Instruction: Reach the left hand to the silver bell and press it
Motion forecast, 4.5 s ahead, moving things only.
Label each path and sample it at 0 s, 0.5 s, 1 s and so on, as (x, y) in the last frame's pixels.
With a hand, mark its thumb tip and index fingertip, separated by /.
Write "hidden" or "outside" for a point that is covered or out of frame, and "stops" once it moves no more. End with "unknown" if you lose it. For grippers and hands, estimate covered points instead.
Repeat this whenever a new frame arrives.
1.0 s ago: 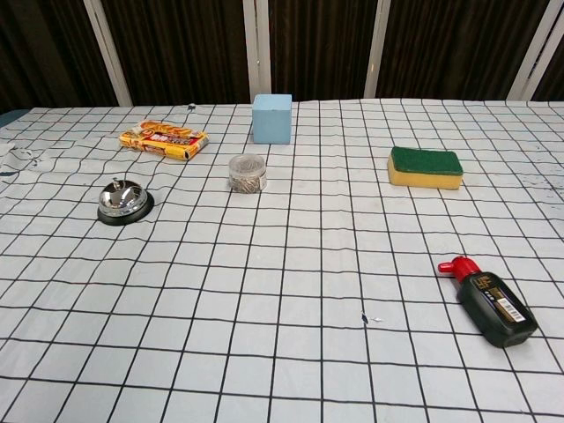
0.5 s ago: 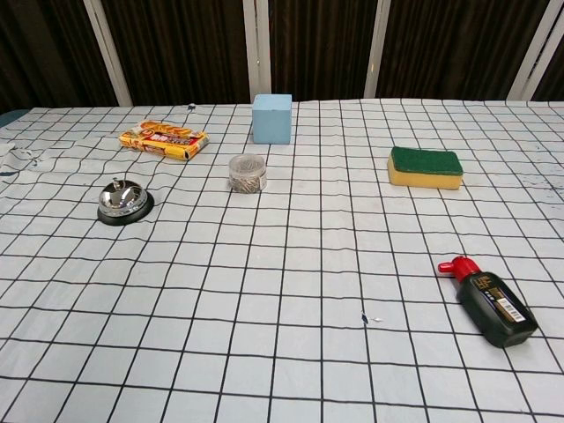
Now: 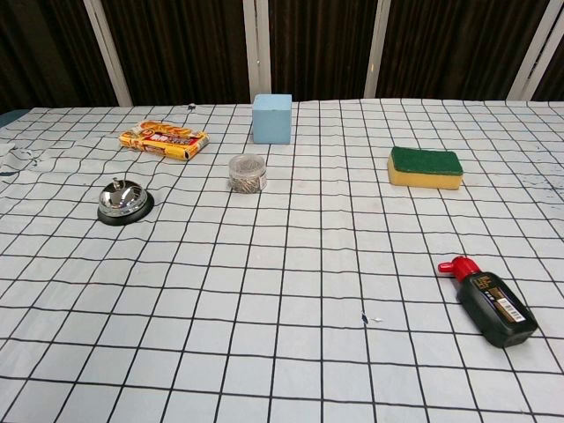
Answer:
left robot hand: outside outside (69, 182)/(106, 141) (110, 192)/(147, 154) (131, 208)/(167, 170) (130, 206)/(167, 167) (130, 217)/(166, 178) (125, 174)/(162, 129) outside outside

